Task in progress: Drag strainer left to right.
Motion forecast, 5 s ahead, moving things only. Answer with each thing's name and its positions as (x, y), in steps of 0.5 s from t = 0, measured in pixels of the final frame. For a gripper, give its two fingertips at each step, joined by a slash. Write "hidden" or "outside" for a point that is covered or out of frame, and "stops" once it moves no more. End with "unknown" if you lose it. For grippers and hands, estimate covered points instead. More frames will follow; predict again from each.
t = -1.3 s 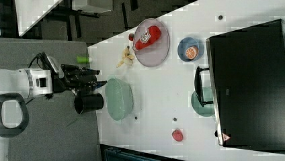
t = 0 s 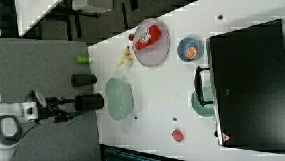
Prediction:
green oval strainer: (119, 99) (119, 99) (119, 99) (121, 99) (125, 100) (129, 101) (138, 99) (151, 95) (163, 93) (170, 94) (174, 95)
black robot gripper: (77, 101)/(83, 113) (94, 97)/(99, 111) (112, 93)/(115, 108) (123, 91)/(126, 108) (128, 92)/(130, 109) (132, 92)/(134, 110) (142, 90)/(144, 108) (157, 85)/(159, 105) (171, 81)/(173, 102) (181, 82)/(182, 105) (171, 81)/(175, 102)

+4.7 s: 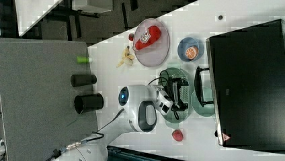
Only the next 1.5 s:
black robot gripper: (185, 83)/(187, 106) (160, 79)/(165, 99) (130, 88)/(136, 108) (97, 102)/(104, 122)

